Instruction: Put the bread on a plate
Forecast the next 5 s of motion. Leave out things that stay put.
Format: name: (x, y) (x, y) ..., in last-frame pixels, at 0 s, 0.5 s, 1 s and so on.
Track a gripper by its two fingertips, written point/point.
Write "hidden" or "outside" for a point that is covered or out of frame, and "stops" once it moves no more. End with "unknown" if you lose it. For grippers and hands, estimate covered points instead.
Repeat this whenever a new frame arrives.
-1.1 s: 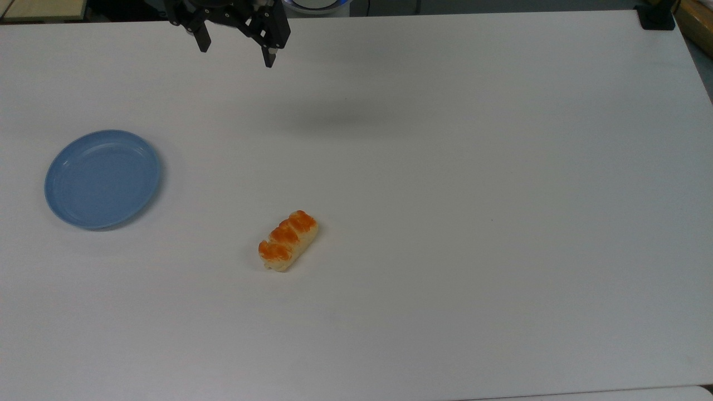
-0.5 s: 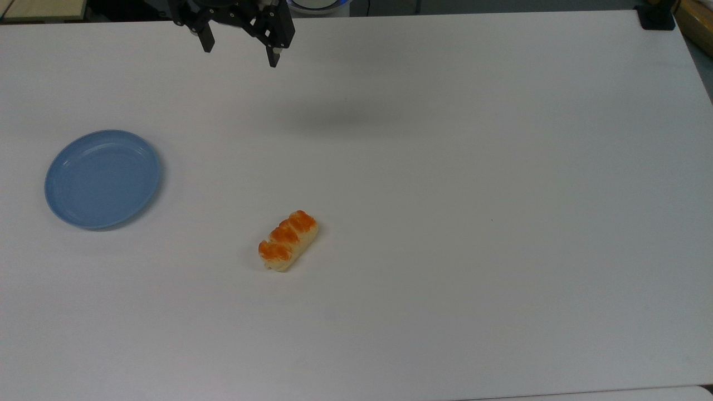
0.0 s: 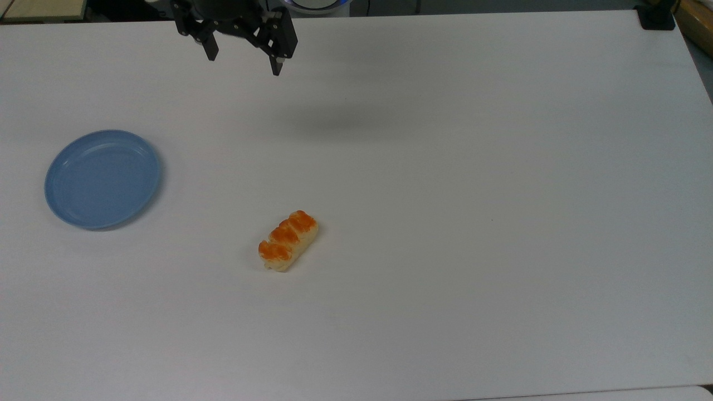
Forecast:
golden braided bread roll: (289, 241) (289, 241) (289, 241) (289, 241) (289, 241) (289, 241) (289, 241) (283, 235) (272, 226) (217, 200) (135, 182)
gripper: (216, 57)/(275, 70) (240, 88)/(297, 98) (247, 101)/(302, 106) (259, 157)/(307, 177) (278, 191)/(320, 216) (282, 211)/(323, 234) (278, 220)/(317, 244) (278, 229)/(305, 246) (272, 225)/(290, 236) (208, 189)/(229, 201) (131, 170)/(153, 181)

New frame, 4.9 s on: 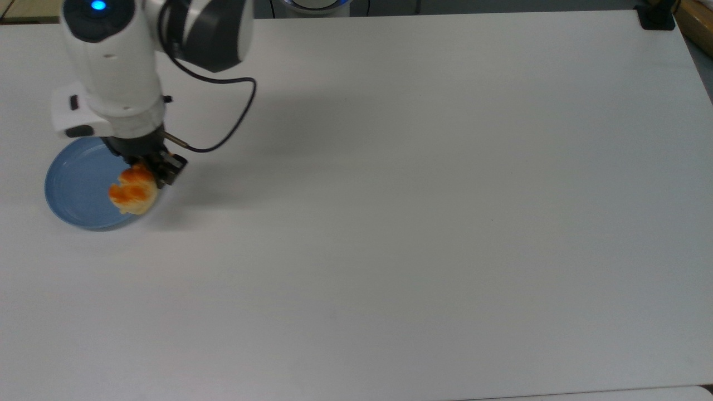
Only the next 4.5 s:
golden braided bread roll: (143, 184) (99, 172) (97, 191) stops
gripper: (140, 173)/(162, 184) (102, 163)/(122, 175) (99, 186)/(119, 199) (93, 186)/(120, 204) (81, 178)/(120, 203) (85, 179)/(128, 203) (110, 133)/(163, 154) (191, 92)/(250, 107) (230, 86)/(291, 97) (243, 90)/(304, 99)

